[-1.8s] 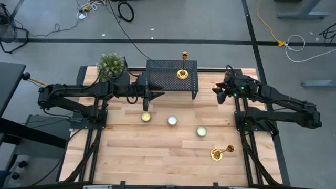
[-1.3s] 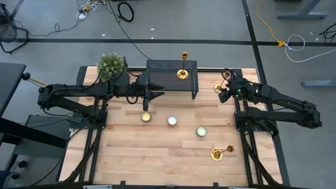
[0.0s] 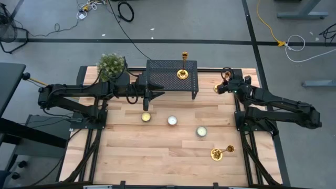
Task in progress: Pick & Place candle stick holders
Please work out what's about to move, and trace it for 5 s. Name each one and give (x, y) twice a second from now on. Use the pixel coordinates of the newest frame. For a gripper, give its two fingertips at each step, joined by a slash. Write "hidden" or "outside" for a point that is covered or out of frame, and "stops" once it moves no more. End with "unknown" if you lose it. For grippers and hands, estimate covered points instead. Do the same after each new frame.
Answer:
gold candlestick holder: (222, 83) (222, 83) (222, 83) (222, 83) (222, 83) (222, 83) (221, 81) (220, 70) (217, 64) (211, 66) (204, 71)
robot's left gripper: (164, 88)/(165, 93) (164, 88)/(165, 93) (164, 88)/(165, 93) (164, 88)/(165, 93) (164, 88)/(165, 93) (164, 88)/(165, 93) (164, 88)/(165, 93) (164, 88)/(165, 93) (162, 86)/(162, 91) (153, 75)/(154, 80) (153, 75)/(154, 80)
robot's right gripper: (224, 78)/(230, 76) (224, 75)/(231, 73) (222, 73)/(229, 72) (222, 73)/(229, 72) (223, 73)/(228, 72) (223, 73)/(228, 72) (223, 71)/(227, 70) (224, 59)/(228, 57) (222, 53)/(227, 51) (216, 56)/(220, 54) (212, 59)/(215, 57)

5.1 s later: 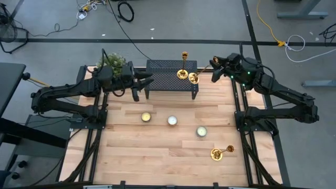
gold candlestick holder: (202, 71) (189, 80) (185, 79) (183, 76) stops
robot's right gripper: (209, 60)/(212, 58) (192, 72)/(194, 68) (186, 67)/(189, 63) (183, 66)/(186, 62) (180, 66)/(183, 63) (182, 66)/(185, 62) (182, 66)/(185, 62) (181, 66)/(184, 62) (181, 65)/(185, 62) (181, 66)/(185, 61) (180, 68)/(187, 60)

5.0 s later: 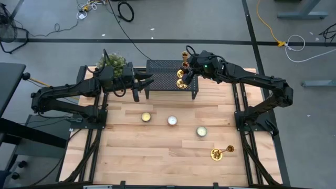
robot's right gripper: (180, 68)/(187, 60) (191, 68)/(197, 59) (199, 82)/(205, 74) (201, 95)/(205, 86) (199, 95)/(203, 85) (198, 108)/(202, 96) (197, 114)/(200, 101) (199, 122)/(202, 110) (200, 126)/(202, 114) stops

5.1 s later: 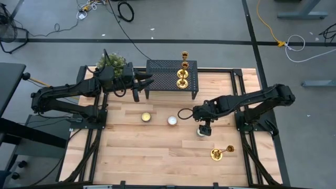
pale green candle: (202, 132) (202, 132) (202, 132) (202, 132) (202, 132) (202, 132) (199, 130) (191, 127) (184, 123) (178, 118) (174, 111)
robot's right gripper: (200, 128)/(202, 116) (200, 134)/(201, 121) (201, 137)/(200, 124) (202, 138)/(202, 126) (201, 138)/(201, 126) (201, 137)/(201, 127) (199, 138)/(199, 128) (190, 130)/(189, 120) (182, 125)/(181, 115) (174, 125)/(174, 115) (172, 121)/(171, 110)

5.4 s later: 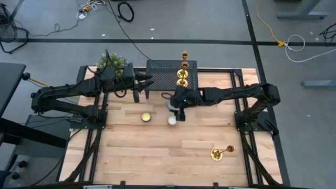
pale green candle: (171, 105) (169, 106) (166, 110) (165, 112) stops
robot's left gripper: (153, 77)/(154, 82) (152, 77)/(154, 82) (152, 77)/(154, 82) (152, 77)/(154, 82) (152, 77)/(154, 82) (152, 77)/(154, 82) (152, 78)/(154, 83) (148, 87)/(149, 93) (143, 93)/(146, 103) (143, 100)/(145, 110) (142, 106)/(143, 117)
robot's right gripper: (169, 111)/(170, 100) (167, 111)/(169, 100) (164, 113)/(166, 104) (163, 115)/(165, 106) (163, 117)/(165, 108) (163, 117)/(165, 107) (163, 117)/(165, 106) (169, 106)/(172, 94) (174, 97)/(178, 84) (175, 97)/(179, 84) (176, 95)/(181, 82)

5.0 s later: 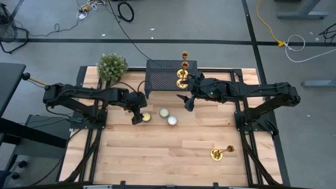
yellow candle: (146, 117) (146, 117) (146, 117) (146, 117) (146, 117) (146, 117) (148, 117) (152, 105) (153, 93) (152, 79) (152, 70)
robot's left gripper: (142, 106)/(143, 117) (144, 110)/(145, 120) (144, 110)/(145, 122) (146, 112)/(146, 124) (146, 112)/(147, 124) (147, 113)/(147, 123) (148, 113)/(148, 123) (154, 102)/(154, 113) (153, 85)/(155, 96) (148, 72)/(152, 81) (151, 67)/(156, 76)
robot's right gripper: (176, 95)/(181, 82) (177, 95)/(182, 82) (177, 95)/(182, 83) (177, 95)/(182, 83) (178, 95)/(183, 83) (178, 95)/(183, 83) (178, 95)/(183, 83) (178, 95)/(183, 83) (178, 95)/(183, 83) (181, 96)/(186, 83) (190, 87)/(196, 75)

